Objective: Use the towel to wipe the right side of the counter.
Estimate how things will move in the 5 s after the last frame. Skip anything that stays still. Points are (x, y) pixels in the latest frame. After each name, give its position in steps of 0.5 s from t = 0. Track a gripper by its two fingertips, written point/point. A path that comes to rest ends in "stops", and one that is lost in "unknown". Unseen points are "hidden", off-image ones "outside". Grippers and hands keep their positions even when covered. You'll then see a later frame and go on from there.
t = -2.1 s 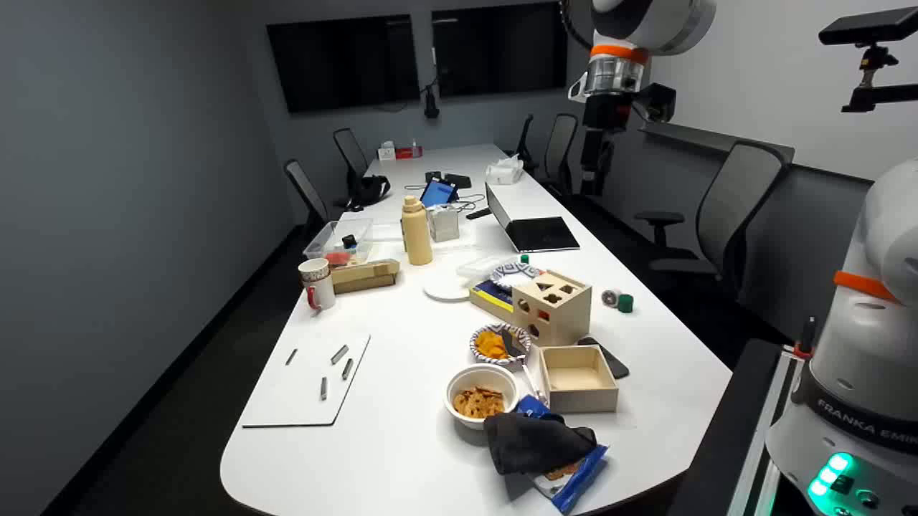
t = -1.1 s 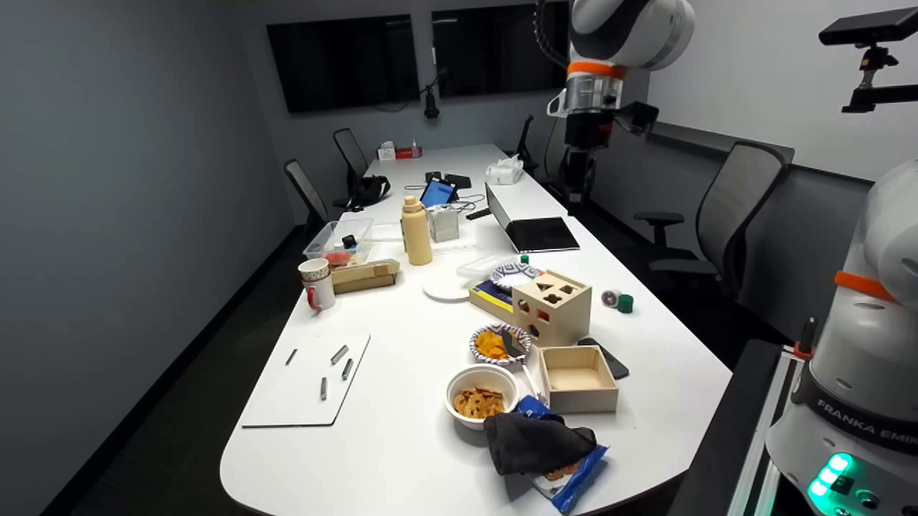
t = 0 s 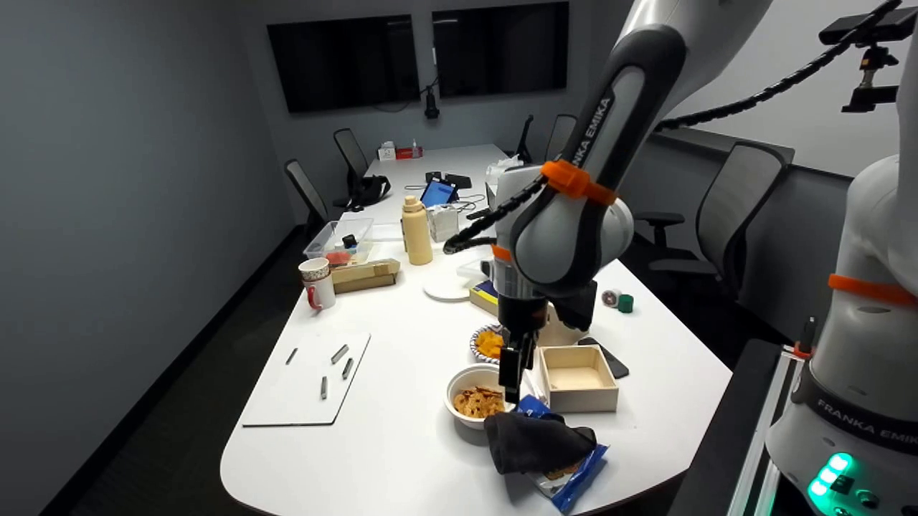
dark gray towel: (535, 443) (535, 443) (535, 443) (536, 442) (534, 419) (548, 355) (589, 320) (622, 314) (635, 313) (641, 321) (642, 339)
gripper: (525, 368)/(513, 399) (535, 405)/(524, 440) (527, 422)/(518, 450) (522, 434)/(519, 441) (517, 420)/(516, 424) (526, 340)/(524, 342) (572, 309)/(569, 311) (613, 293)/(609, 294) (612, 290)/(608, 291) (629, 305)/(626, 305) (629, 323)/(625, 324)

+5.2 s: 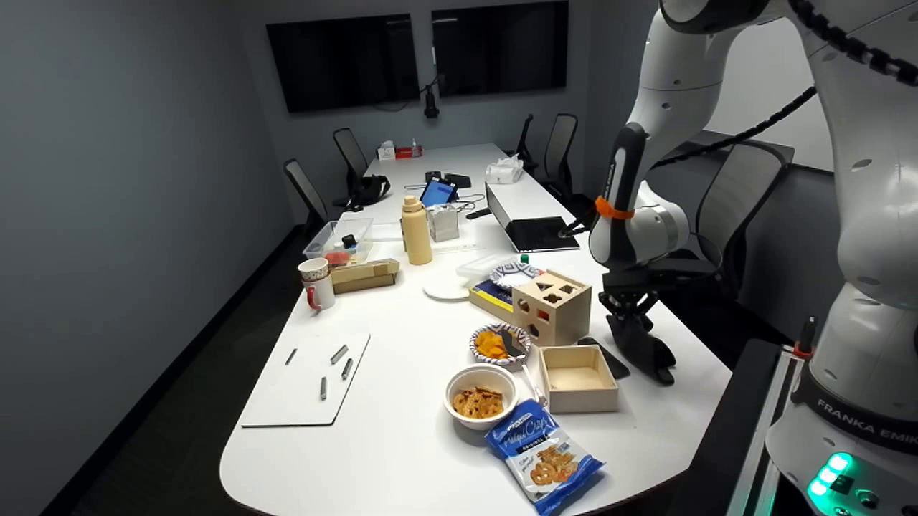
gripper: (630, 327)/(626, 327) (618, 329)/(615, 329) (626, 321)/(623, 321) (642, 327)/(638, 327) (626, 336)/(623, 337) (619, 331)/(616, 332) (648, 327)/(645, 327) (650, 339)/(646, 340) (628, 344)/(624, 344) (634, 331)/(631, 331) (659, 333)/(655, 333)

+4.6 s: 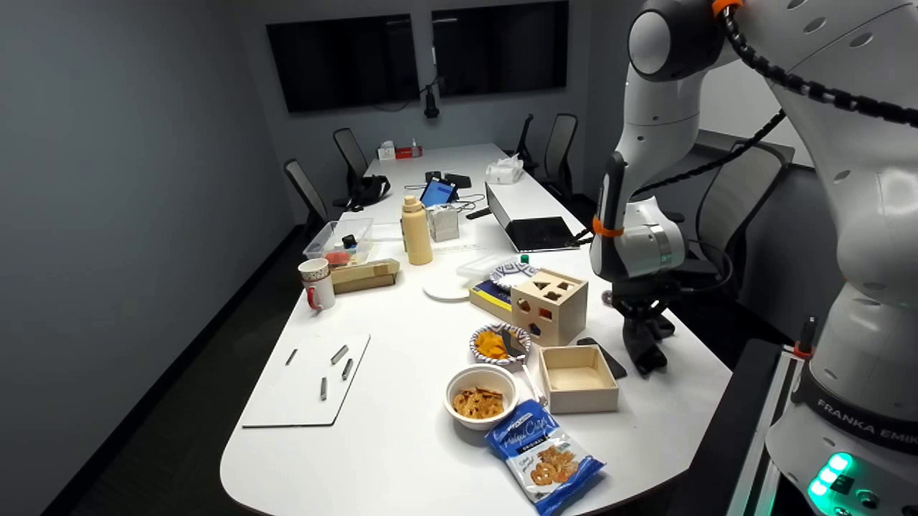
dark gray towel: (647, 343) (662, 348) (645, 363) (625, 353) (641, 343) (657, 354) (634, 356) (638, 355) (652, 353) (642, 339) (624, 330)
gripper: (641, 329)/(638, 329) (658, 335)/(654, 335) (639, 347)/(635, 347) (619, 338)/(615, 338) (639, 328)/(635, 328) (652, 341)/(648, 341) (624, 344)/(621, 344) (628, 330)/(625, 330) (647, 334)/(643, 335) (634, 317)/(630, 318) (609, 311)/(606, 313)

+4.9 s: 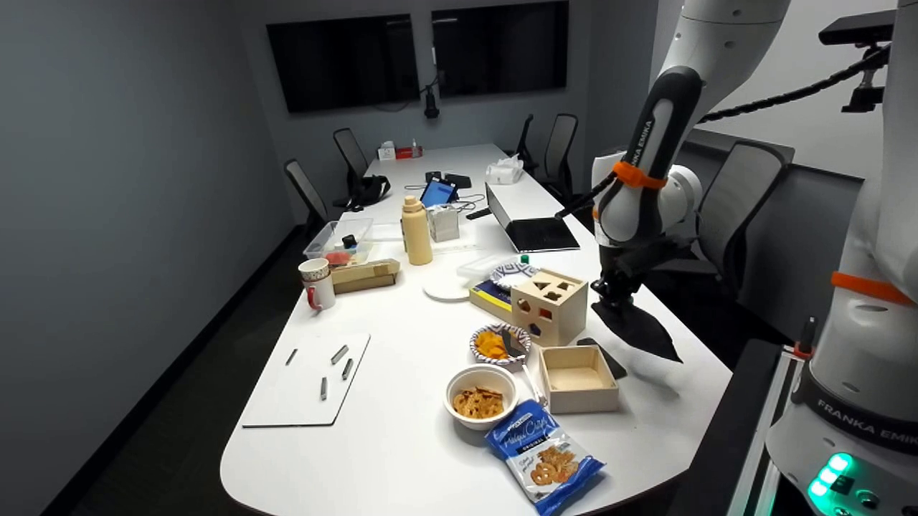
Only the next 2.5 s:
dark gray towel: (635, 328) (591, 336) (583, 370) (577, 405) (559, 426) (541, 446)
gripper: (621, 311)/(617, 313) (574, 322)/(572, 324) (563, 363)/(562, 366) (564, 398)/(564, 402) (539, 417)/(539, 421) (530, 404)/(528, 424)

